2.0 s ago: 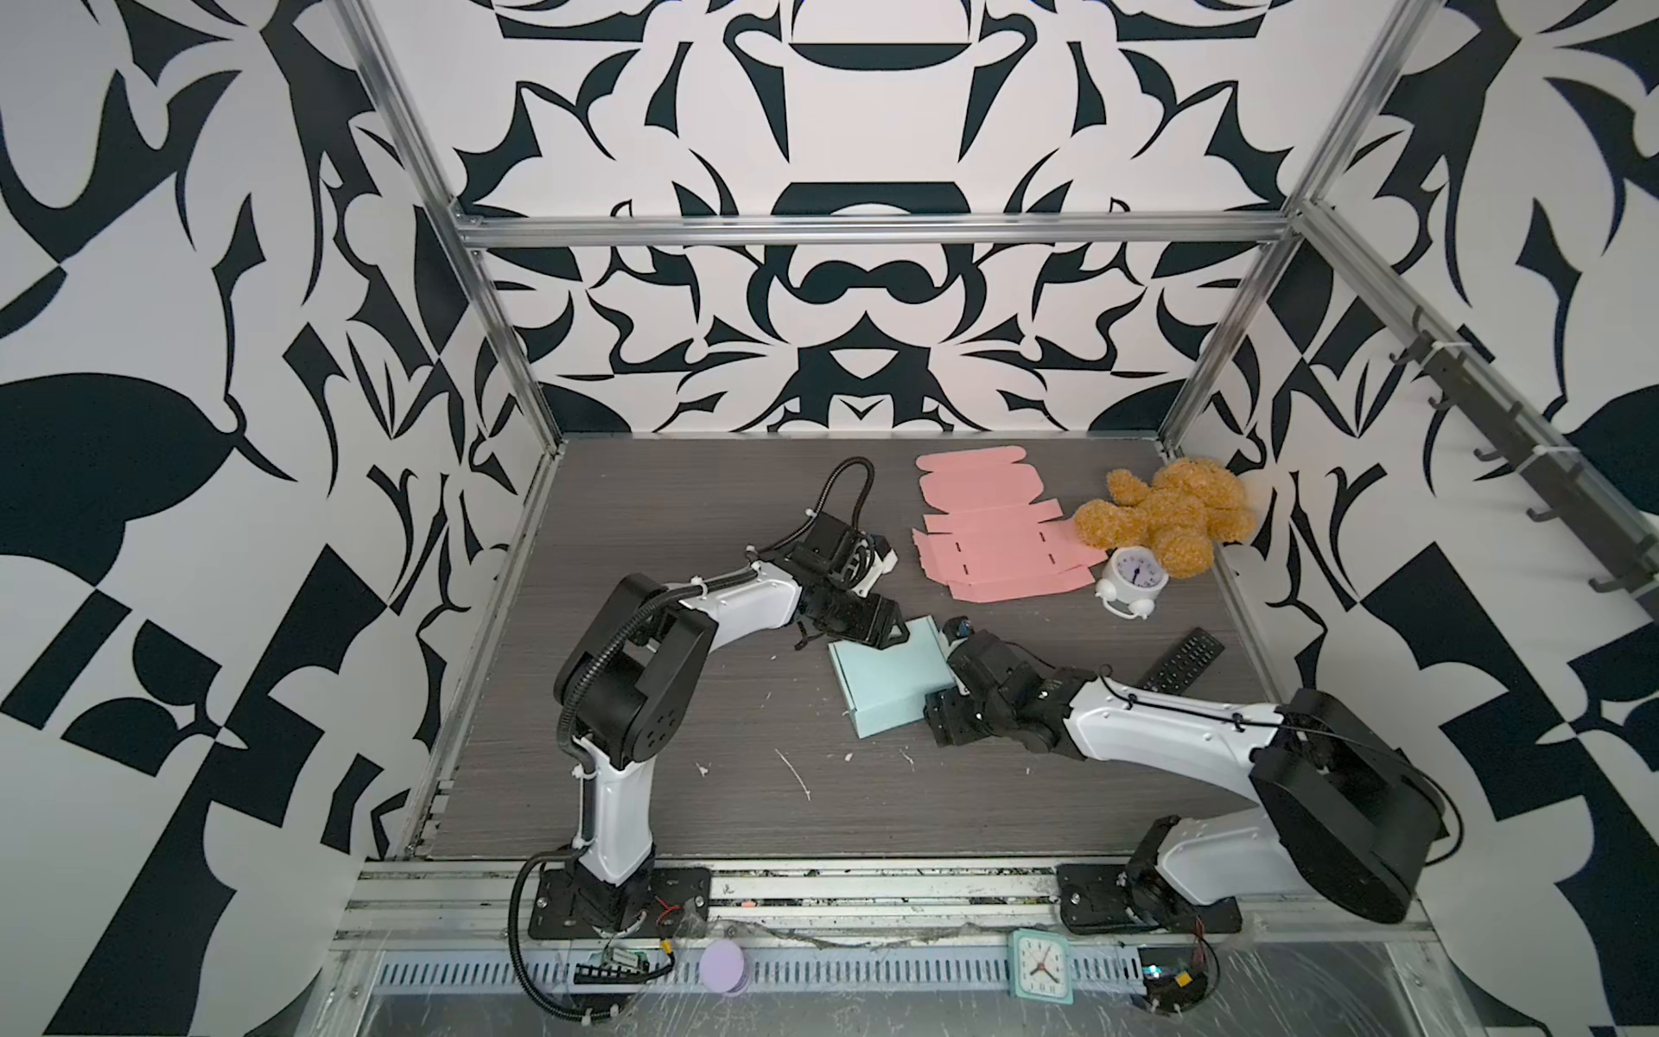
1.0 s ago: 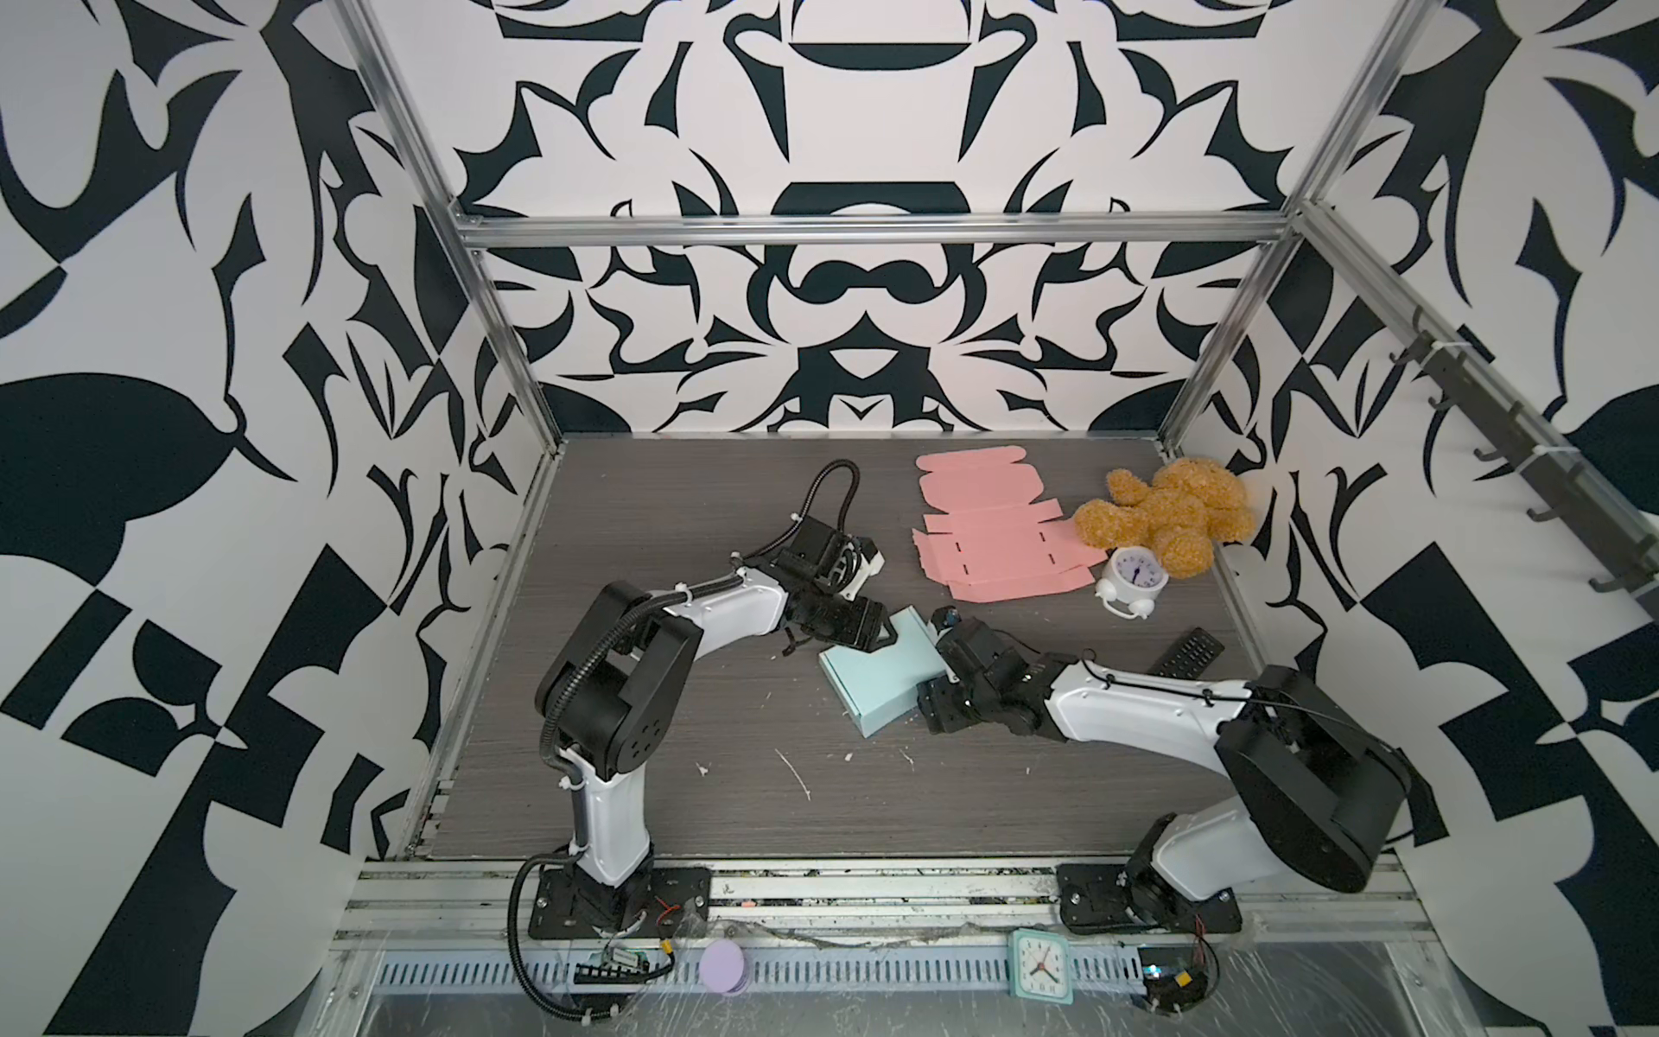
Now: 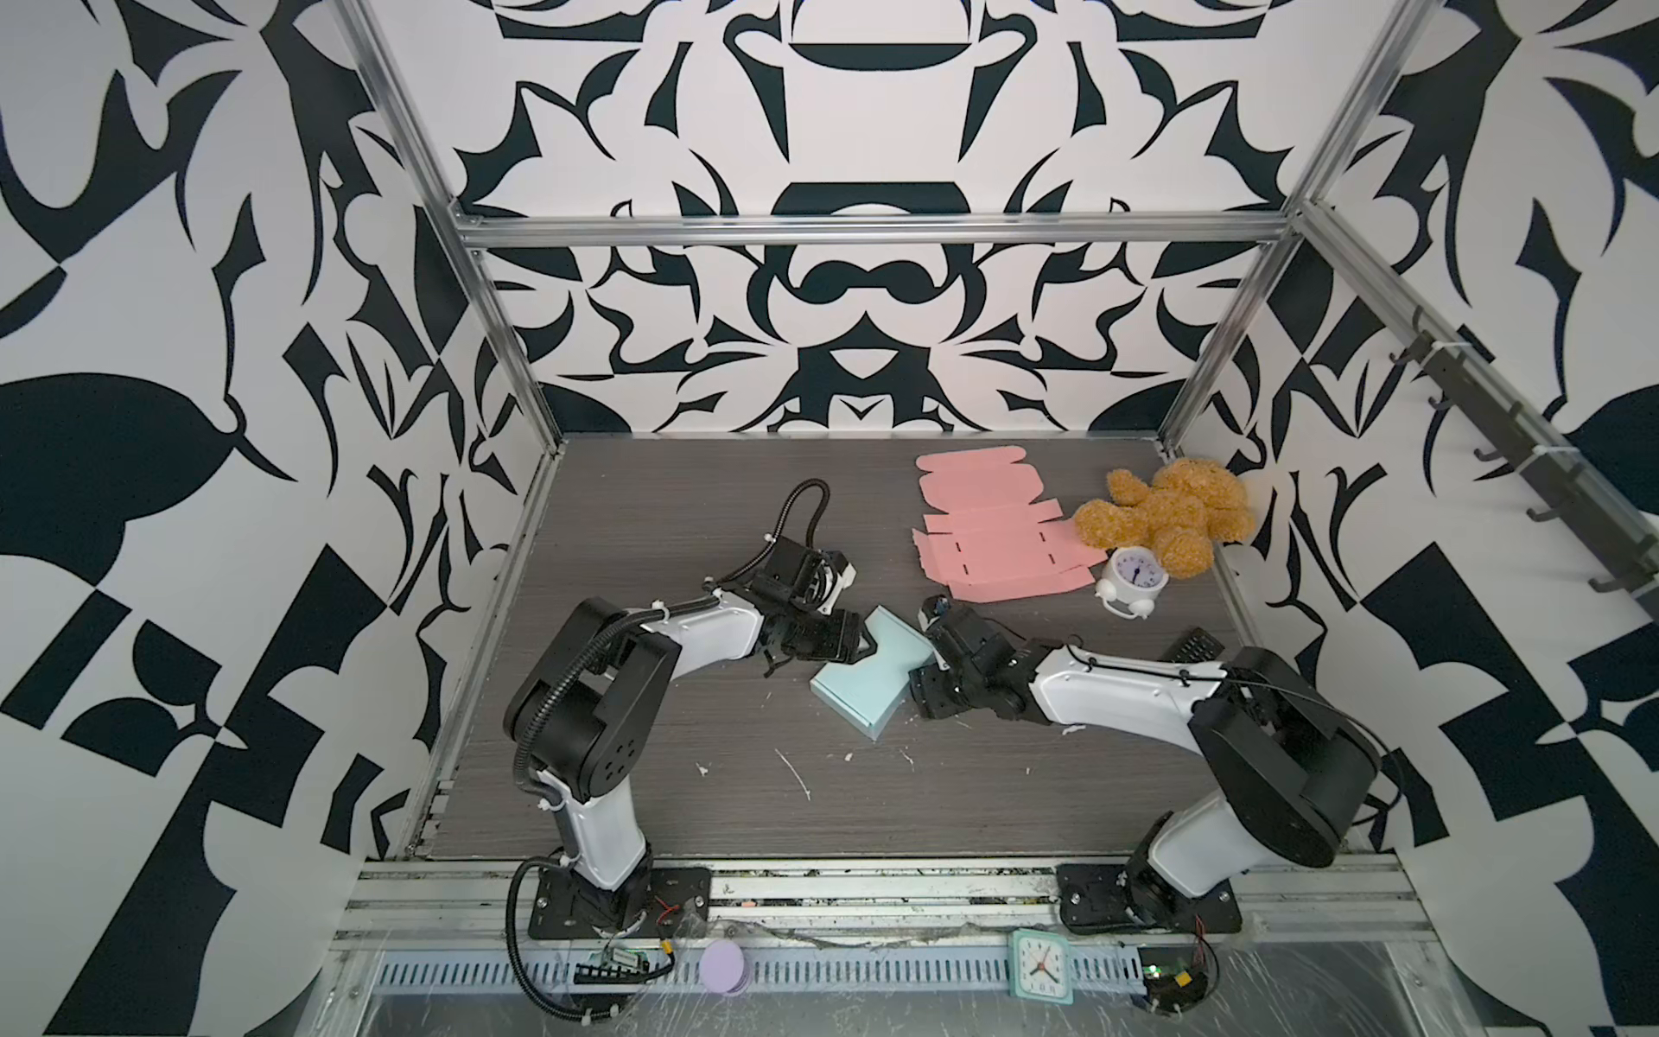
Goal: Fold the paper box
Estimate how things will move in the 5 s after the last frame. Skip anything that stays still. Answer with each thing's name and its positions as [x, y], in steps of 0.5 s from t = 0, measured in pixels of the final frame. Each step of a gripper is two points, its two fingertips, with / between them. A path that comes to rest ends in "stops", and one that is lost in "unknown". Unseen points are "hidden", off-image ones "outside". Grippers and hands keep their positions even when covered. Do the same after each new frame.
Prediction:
robot's left gripper: [849, 649]/[878, 651] [832, 669]/[863, 667] [820, 687]/[855, 683] [814, 718]/[849, 712] [825, 726]/[858, 720] [831, 729]/[864, 721] [833, 729]/[866, 720] [832, 730]/[865, 722] [825, 728]/[860, 722] [819, 675]/[853, 667] [827, 662]/[859, 653]
robot's right gripper: [911, 691]/[954, 677] [910, 684]/[953, 672] [928, 697]/[971, 686] [920, 727]/[961, 716] [914, 731]/[943, 723] [911, 726]/[936, 719] [908, 727]/[933, 720] [911, 737]/[936, 729] [933, 722]/[955, 717] [948, 694]/[956, 693] [934, 664]/[937, 663]

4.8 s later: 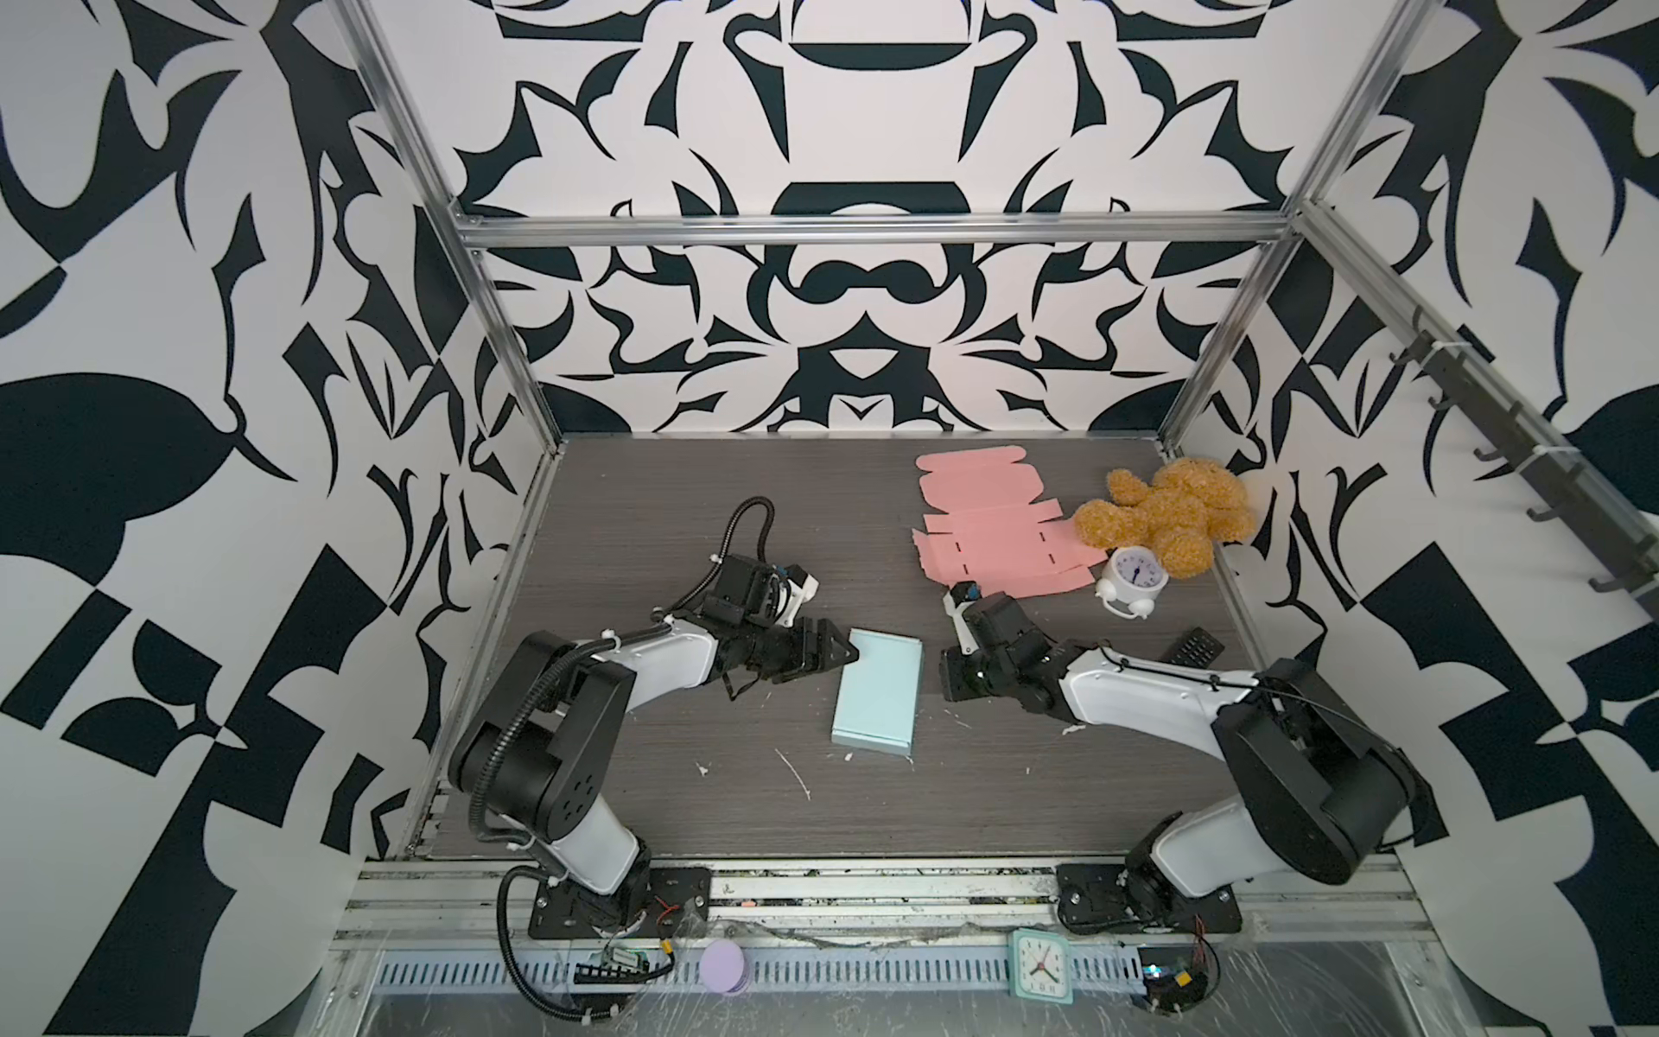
robot's left gripper: [824, 664]/[856, 655] [836, 652]/[866, 643] [847, 648]/[876, 637] [851, 645]/[881, 634] [840, 638]/[869, 627] [801, 636]/[836, 626] [807, 702]/[850, 700] [824, 744]/[870, 745] [831, 739]/[877, 739] [824, 728]/[867, 725] [810, 694]/[848, 687]
robot's right gripper: [940, 670]/[944, 669] [928, 664]/[930, 664] [922, 656]/[923, 656] [921, 657]/[922, 657] [923, 669]/[927, 669] [924, 665]/[952, 658] [880, 634]/[917, 620] [861, 639]/[900, 625] [858, 648]/[895, 635] [867, 659]/[904, 647] [873, 663]/[910, 654]

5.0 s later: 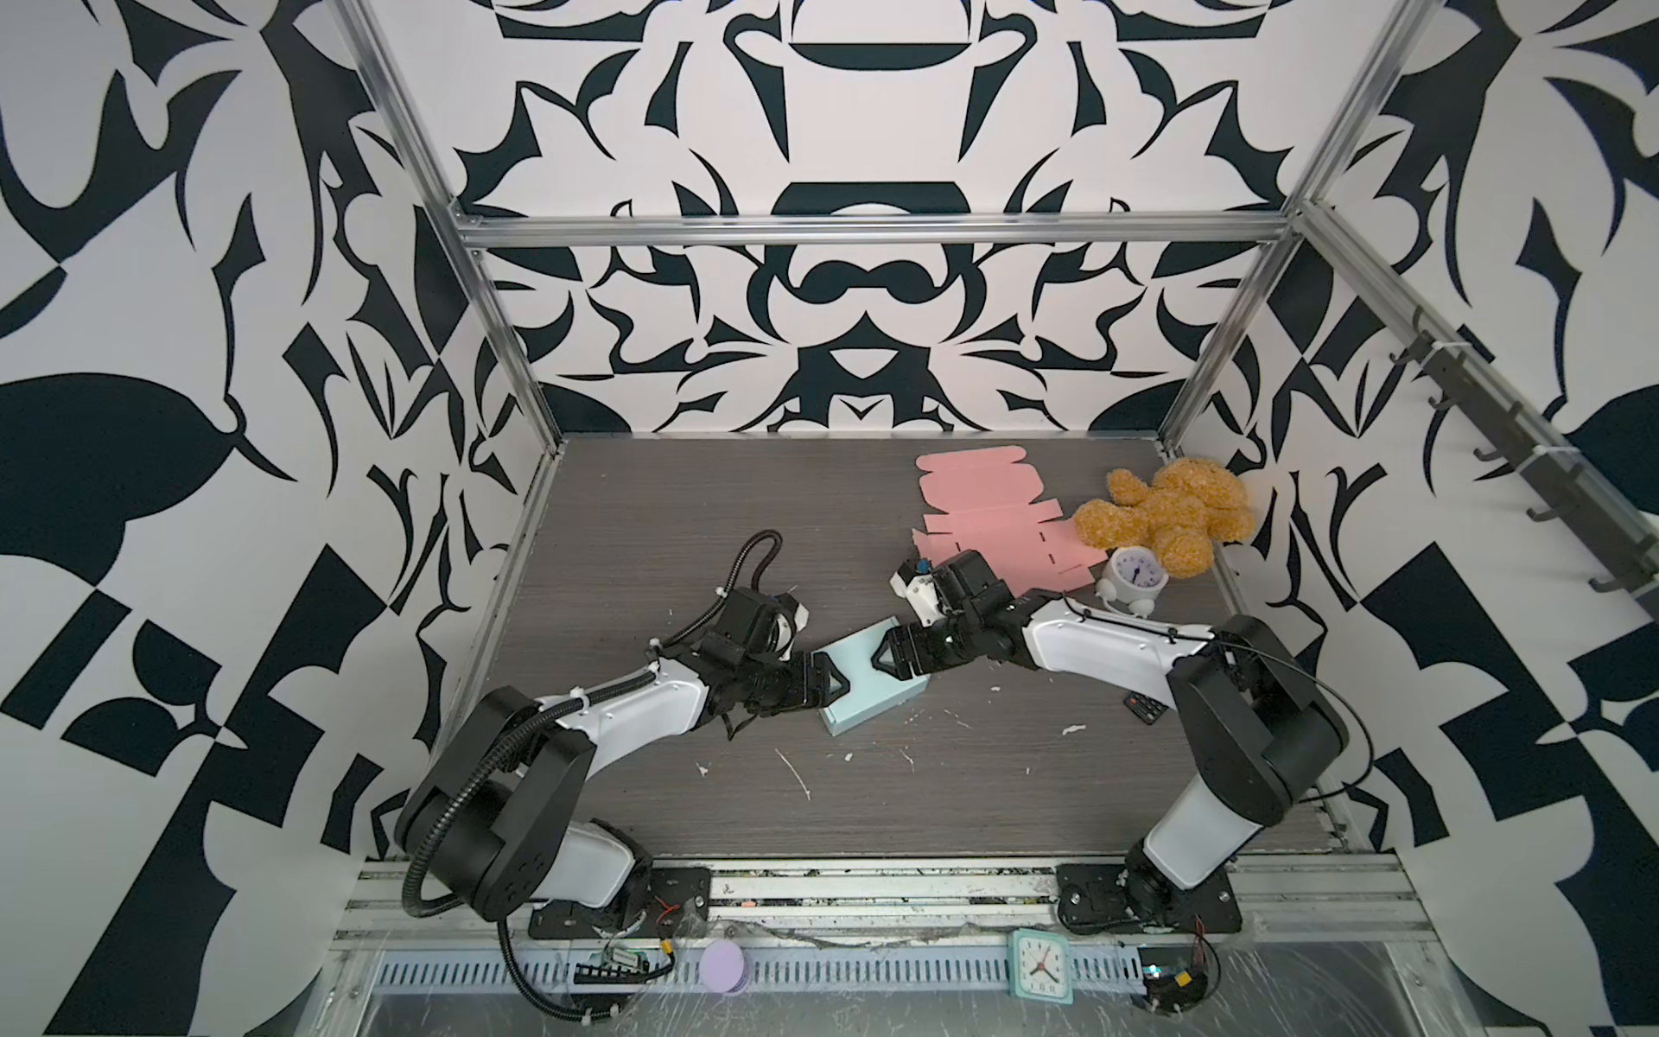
light blue paper box: [868, 674] [847, 644] [825, 612] [805, 576] [792, 550] [790, 539] [788, 528] stops
robot's left gripper: [810, 694]/[848, 687] [795, 651]/[832, 644] [773, 611]/[808, 601] [754, 575]/[786, 563] [744, 548]/[775, 536] [745, 530]/[775, 516] [739, 527]/[778, 505] [723, 535]/[763, 511] [736, 559]/[780, 539] [761, 592]/[804, 576] [771, 600]/[809, 584]
robot's right gripper: [873, 663]/[910, 654] [859, 647]/[896, 641] [833, 613]/[870, 609] [809, 574]/[845, 573] [797, 547]/[831, 548] [796, 527]/[831, 529] [797, 526]/[839, 529] [815, 528]/[862, 528] [870, 538]/[925, 522] [910, 575]/[959, 546] [917, 572]/[948, 551]

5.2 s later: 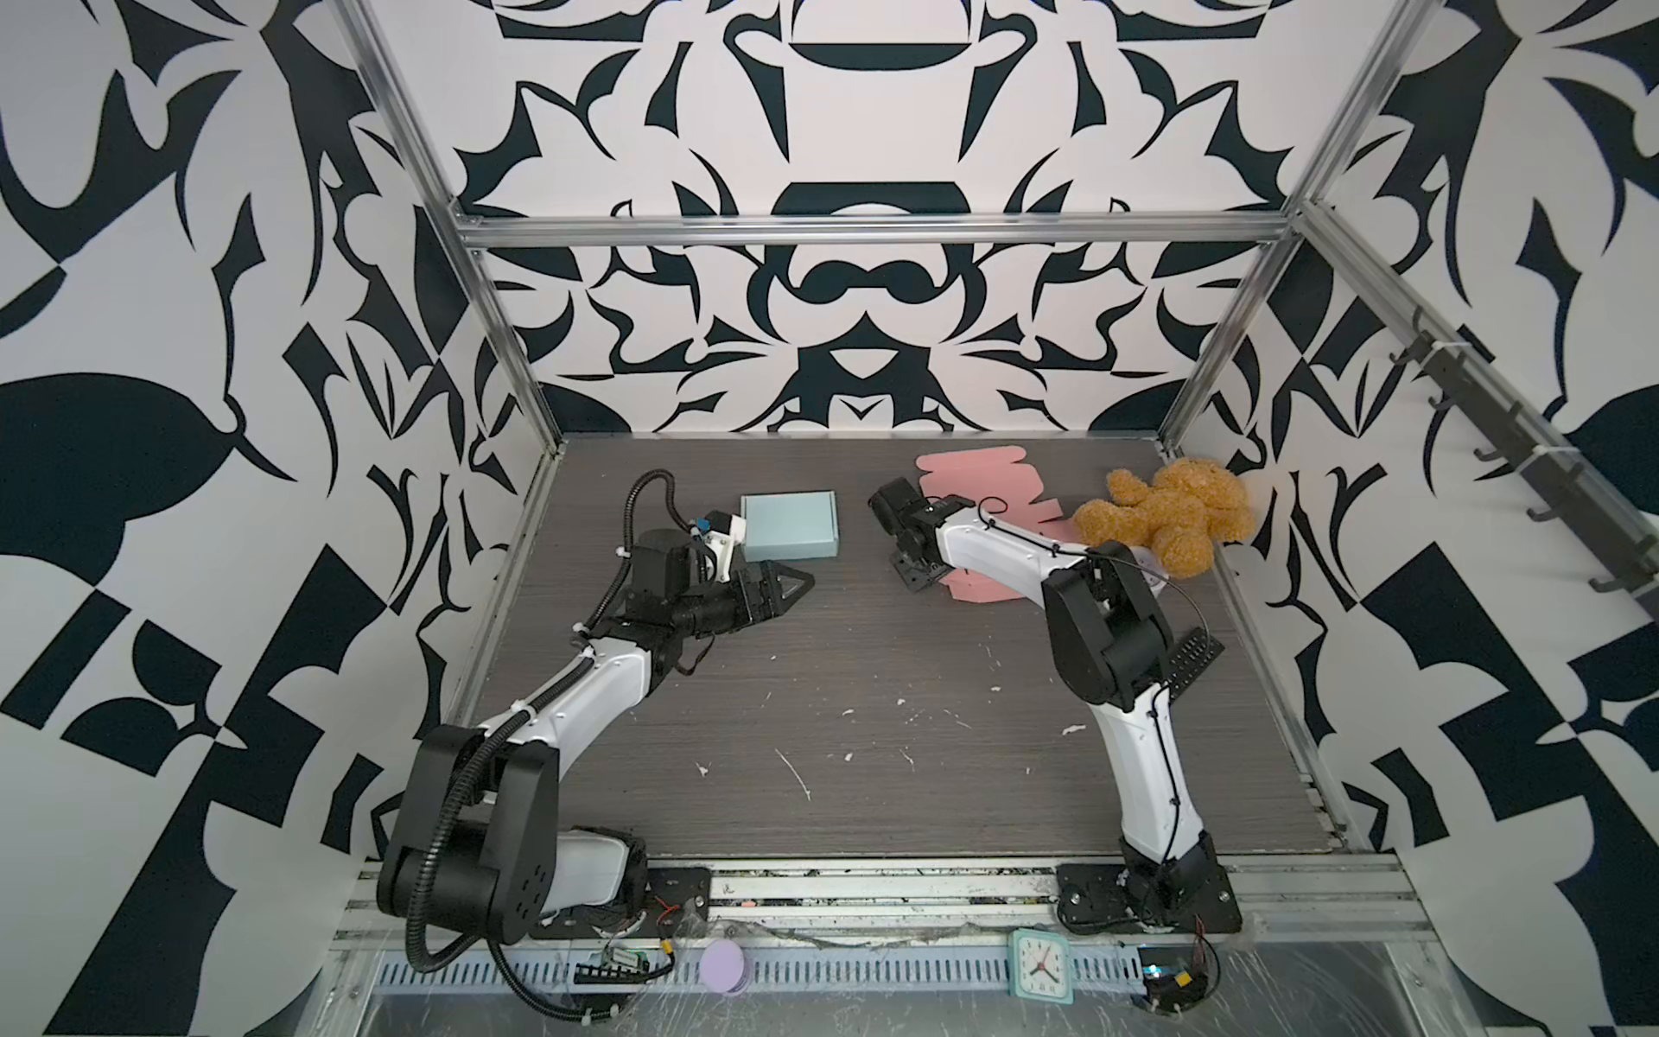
flat pink box cutout: [998, 529] [998, 529] [993, 524] [985, 524] [975, 533] [961, 549] [934, 574] [892, 608] [853, 640] [829, 666] [830, 681]
robot's left gripper: [775, 594]/[811, 580] [778, 592]/[812, 579] [776, 591]/[811, 579] [774, 593]/[810, 581] [764, 601]/[803, 586] [751, 601]/[790, 583] [743, 603]/[781, 584] [719, 597]/[754, 572] [695, 592]/[733, 566] [684, 603]/[727, 578] [691, 609]/[734, 586]
robot's right gripper: [924, 570]/[944, 555] [929, 567]/[939, 560] [941, 560]/[944, 558] [943, 548]/[945, 547] [965, 556]/[966, 556] [961, 594]/[962, 594] [966, 629]/[967, 628] [941, 661]/[943, 659] [902, 703]/[903, 701] [875, 729]/[875, 727] [870, 754]/[871, 751]

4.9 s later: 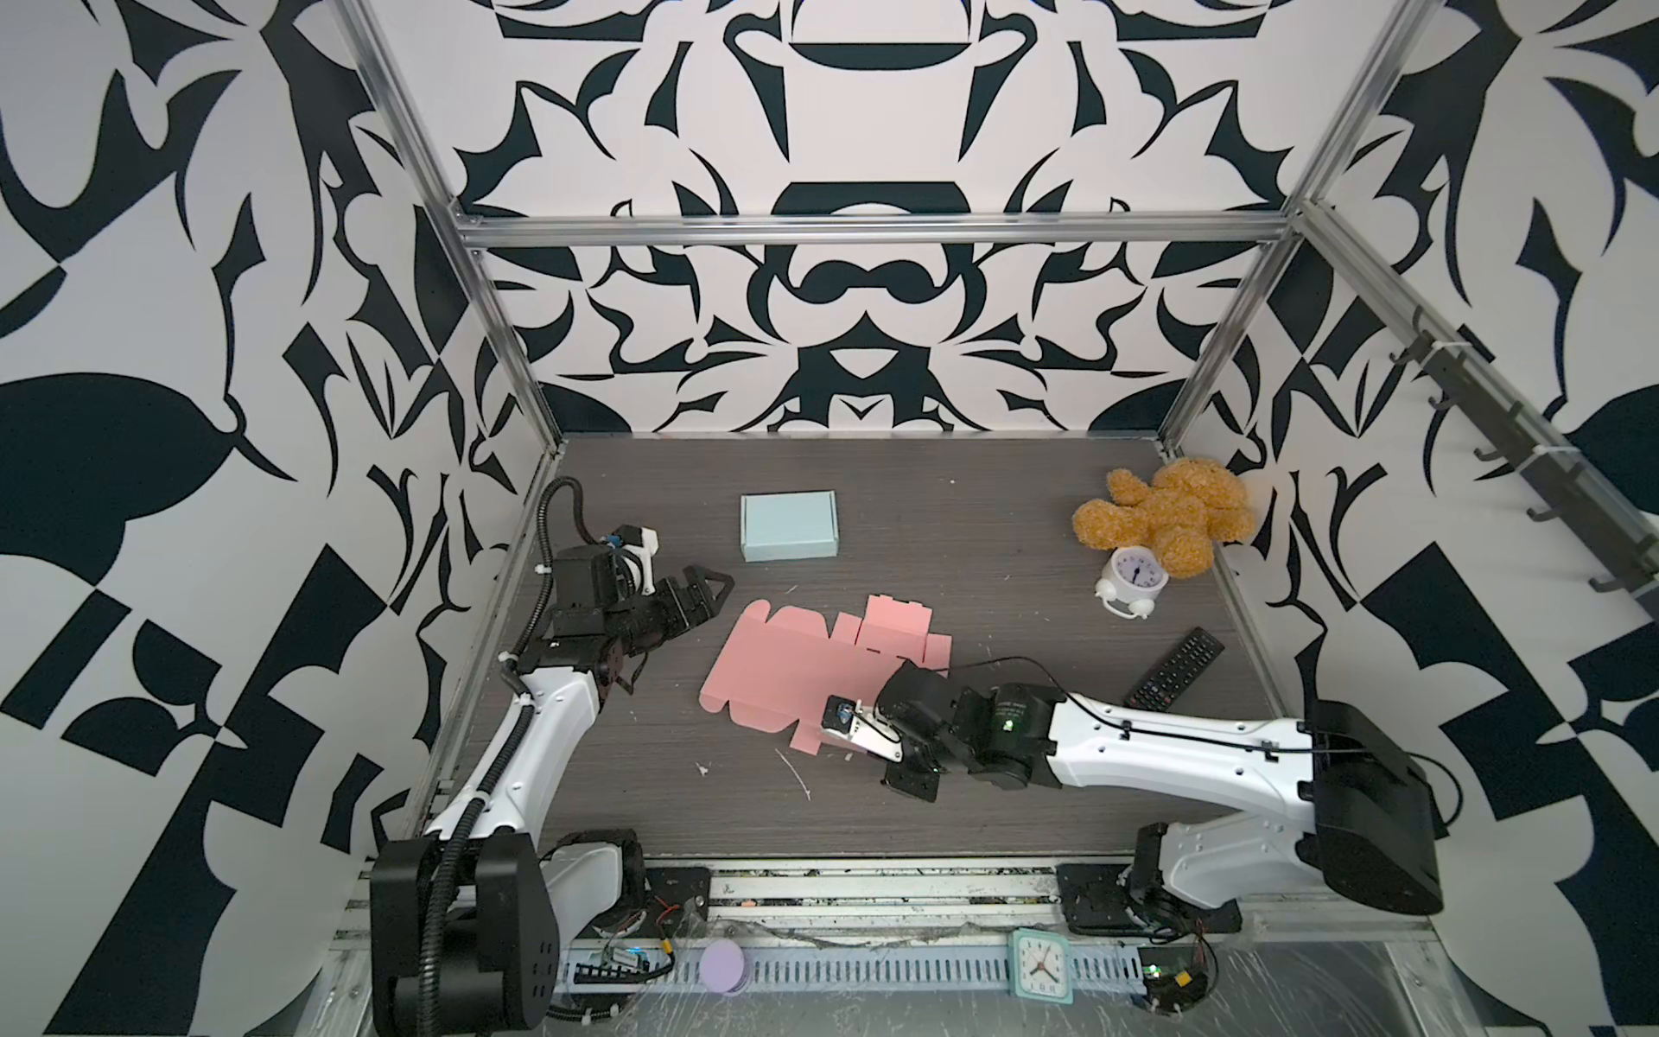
robot's left gripper: [688, 606]/[731, 582] [707, 609]/[750, 588] [743, 618]/[789, 605] [764, 633]/[811, 628] [778, 634]/[825, 638] [795, 657]/[841, 665] [802, 687]/[845, 694] [809, 718]/[840, 722] [819, 726]/[843, 728] stops
robot's right gripper: [871, 753]/[872, 751] [873, 770]/[875, 755] [854, 773]/[872, 712] [878, 687]/[928, 645] [914, 666]/[971, 650] [940, 698]/[992, 697] [938, 705]/[980, 711] [923, 699]/[959, 705] [909, 689]/[939, 696] [916, 696]/[937, 702] [924, 697]/[933, 700]

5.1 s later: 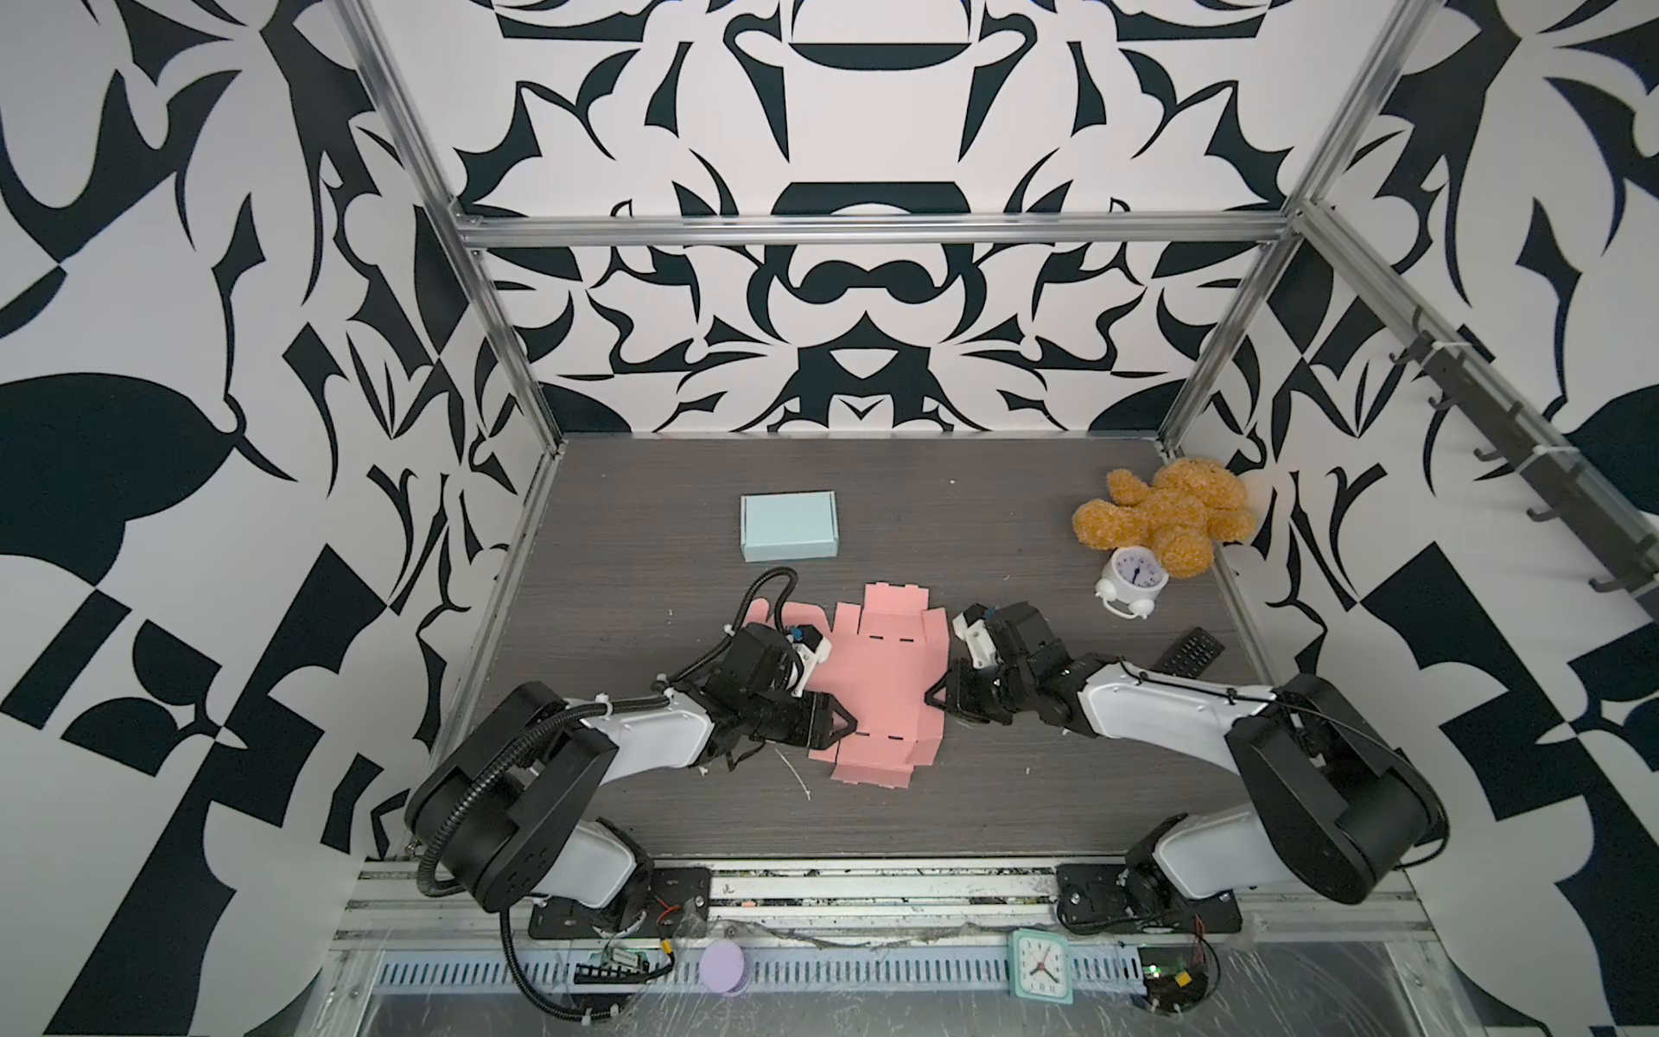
flat pink box cutout: [845, 684] [852, 688] [862, 694] [865, 698] stops
robot's left gripper: [832, 724]/[855, 727] [830, 724]/[856, 728] [867, 655]/[875, 655] [892, 599]/[893, 599] [905, 586]/[906, 586] [929, 588]/[929, 588] [931, 598]/[932, 598] [932, 623]/[933, 623] [931, 643]/[932, 643] [852, 627]/[853, 627] [807, 628]/[808, 628]
robot's right gripper: [926, 698]/[933, 700] [940, 693]/[941, 693] [952, 683]/[953, 683] [958, 688]/[959, 688] [958, 688]/[959, 688] [958, 689]/[960, 688] [961, 690]/[962, 690] [963, 687]/[963, 687] [969, 690]/[970, 690] [956, 684]/[957, 684] [951, 674]/[953, 674]

